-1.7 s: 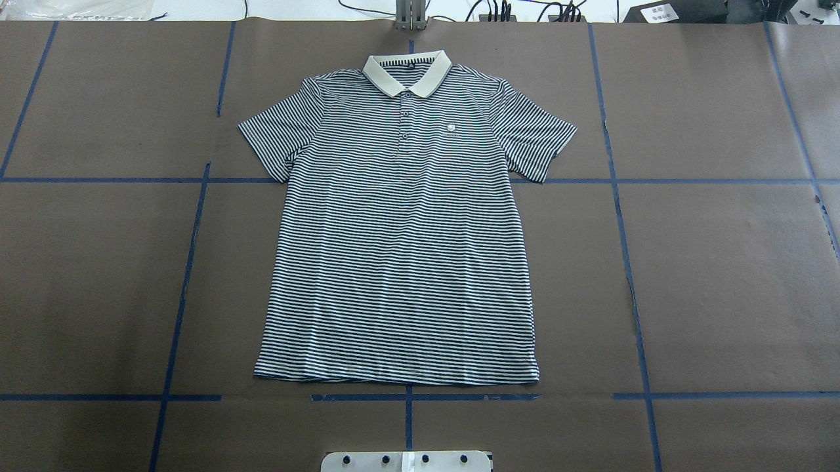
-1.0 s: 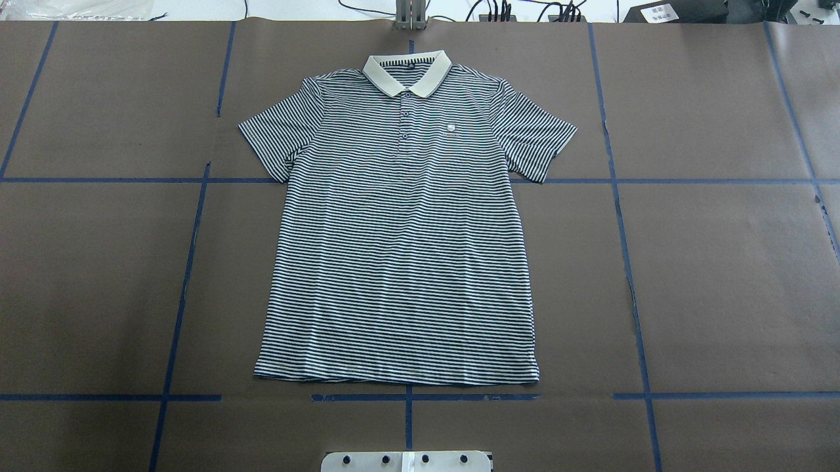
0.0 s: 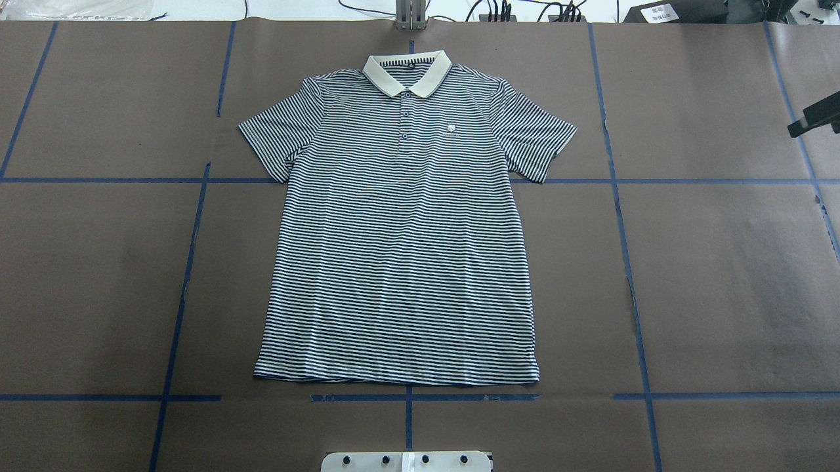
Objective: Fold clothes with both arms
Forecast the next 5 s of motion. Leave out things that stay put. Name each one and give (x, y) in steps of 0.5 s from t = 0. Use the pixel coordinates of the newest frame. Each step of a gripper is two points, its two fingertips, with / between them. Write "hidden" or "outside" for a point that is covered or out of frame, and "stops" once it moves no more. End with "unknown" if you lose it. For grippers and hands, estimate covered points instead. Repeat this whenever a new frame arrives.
robot's right gripper: (792, 131)/(832, 128) (675, 109)/(714, 107) (594, 106)/(634, 106) (560, 127)/(600, 126) (543, 124)/(583, 123) (546, 126)/(586, 125) (550, 128)/(587, 127) (554, 130)/(584, 130) (559, 131)/(577, 130) (558, 124)/(559, 124) (511, 115)/(512, 115)

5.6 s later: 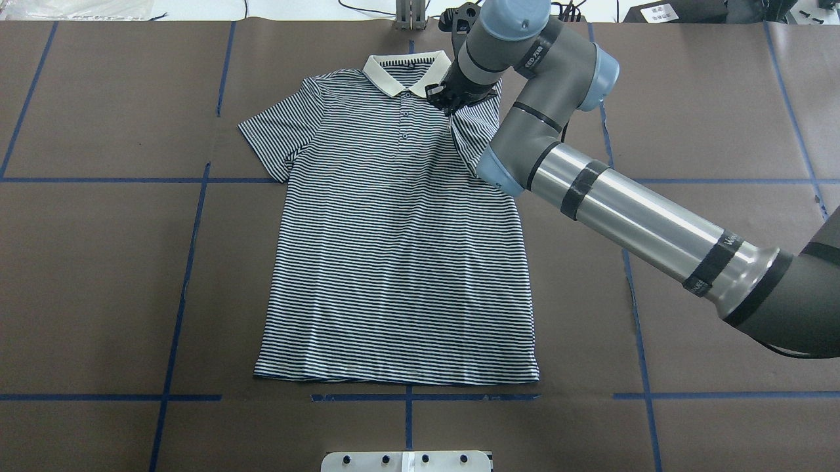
robot's left gripper: outside outside outside outside (33, 26)/(82, 31) (160, 67)/(205, 61) (216, 105)/(258, 97) (226, 128)/(267, 120) (228, 128)/(265, 121) (233, 131)/(266, 125) (242, 128)/(262, 124)
robot's right gripper: (444, 109)/(445, 109) (441, 99)/(442, 99) (433, 100)/(434, 99) (412, 99)/(444, 96) (435, 99)/(482, 103) (455, 107)/(504, 113) (455, 100)/(504, 106) stops

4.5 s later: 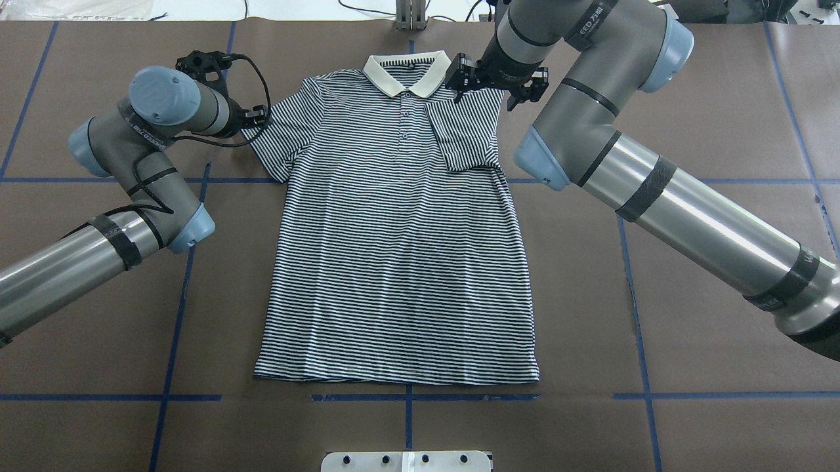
robot's left gripper: (233, 131)/(266, 125) (242, 128)/(262, 124) (263, 121)/(264, 121) (299, 98)/(300, 98) (343, 101)/(344, 101) (349, 111)/(362, 107) (342, 111)/(383, 98) (305, 136)/(350, 124) (262, 158)/(311, 147) (259, 168)/(309, 158) (261, 167)/(311, 158)
robot's right gripper: (457, 99)/(506, 106) (459, 99)/(508, 105) (460, 99)/(509, 106) (460, 98)/(508, 106) (469, 92)/(517, 99) (493, 89)/(541, 96) (498, 96)/(546, 103) (503, 153)/(551, 163) (511, 273)/(560, 287) (505, 348)/(554, 362) (509, 361)/(556, 373)

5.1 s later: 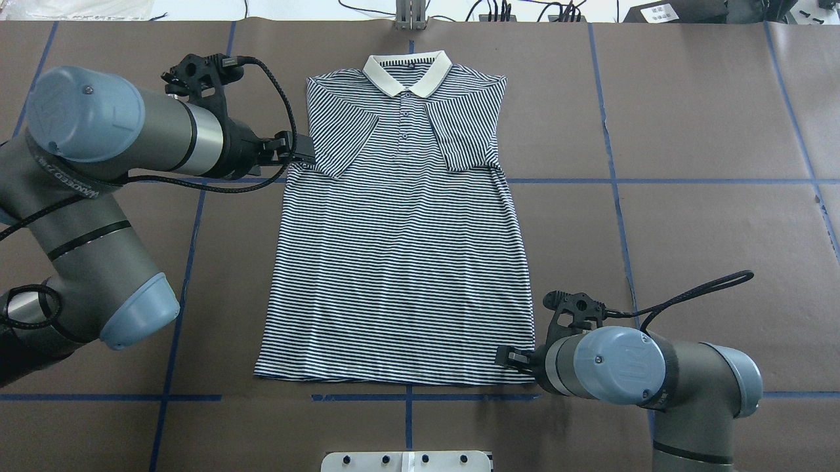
robot's left gripper: (261, 167)/(311, 158) (261, 168)/(311, 158) (261, 168)/(311, 158) (261, 168)/(311, 158) (295, 239)/(343, 222) (286, 349)/(334, 326) (253, 369)/(303, 347) (243, 372)/(292, 350) (244, 370)/(290, 350) (247, 369)/(287, 351) (256, 366)/(283, 354)
robot's right gripper: (508, 361)/(555, 373) (509, 362)/(553, 374) (520, 365)/(542, 371) (529, 367)/(530, 367) (530, 355)/(531, 355) (533, 347)/(534, 348) (529, 344)/(530, 344) (527, 341)/(528, 342) (527, 338)/(528, 339) stops

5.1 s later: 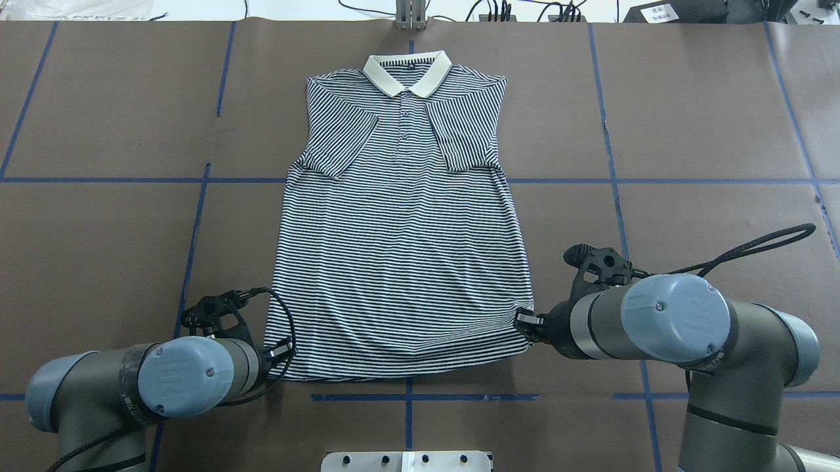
striped polo shirt: (400, 226) (400, 225) (402, 231) (407, 252) (407, 284) (403, 283) (406, 239) (406, 226) (403, 219) (402, 214) (403, 211)
robot's left gripper: (257, 366)/(283, 354) (270, 360)/(278, 357) (277, 357)/(278, 356) (279, 401)/(280, 401) (261, 461)/(263, 460) (256, 385)/(258, 385) (249, 288)/(250, 287) (251, 226)/(253, 225) (263, 187)/(265, 187) (257, 165)/(258, 165) (262, 157)/(263, 156)
robot's right gripper: (530, 334)/(531, 334) (531, 333)/(532, 333) (536, 330)/(537, 330) (571, 372)/(572, 372) (585, 408)/(586, 409) (561, 313)/(562, 314) (542, 219)/(543, 219) (530, 173)/(532, 174) (518, 151)/(519, 151) (516, 135)/(517, 136) (513, 123)/(515, 123)

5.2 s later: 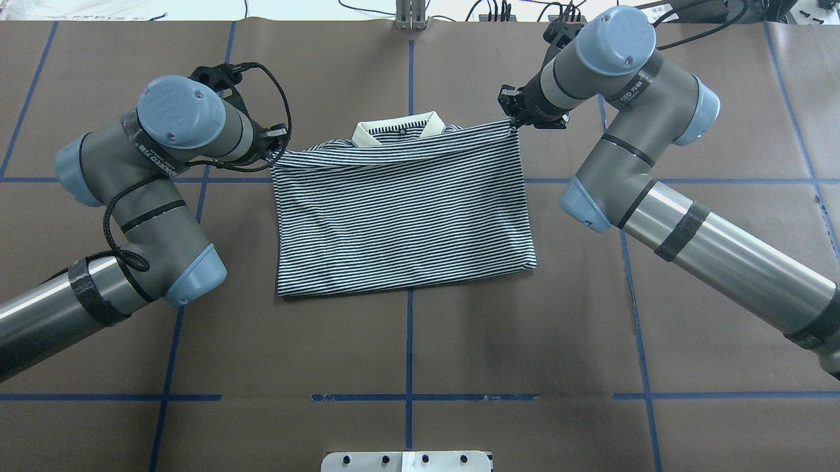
striped polo shirt: (403, 210) (403, 210) (403, 210) (403, 210) (403, 210) (403, 210) (403, 210) (403, 210) (410, 219) (437, 261) (457, 294)
robot's left gripper: (267, 154)/(268, 154) (270, 152)/(273, 151) (251, 157)/(291, 143) (254, 161)/(300, 146) (260, 162)/(307, 147) (260, 162)/(307, 146) (261, 162)/(308, 146) (261, 162)/(308, 146) (261, 161)/(308, 146) (260, 162)/(308, 146) (266, 169)/(313, 154)
robot's right gripper: (513, 122)/(514, 123) (513, 122)/(515, 123) (498, 115)/(535, 128) (508, 162)/(551, 178) (500, 229)/(543, 243) (500, 248)/(544, 262) (506, 254)/(531, 261) (520, 257)/(521, 258) (528, 279)/(529, 279) (542, 345)/(542, 345) (585, 405)/(585, 405)

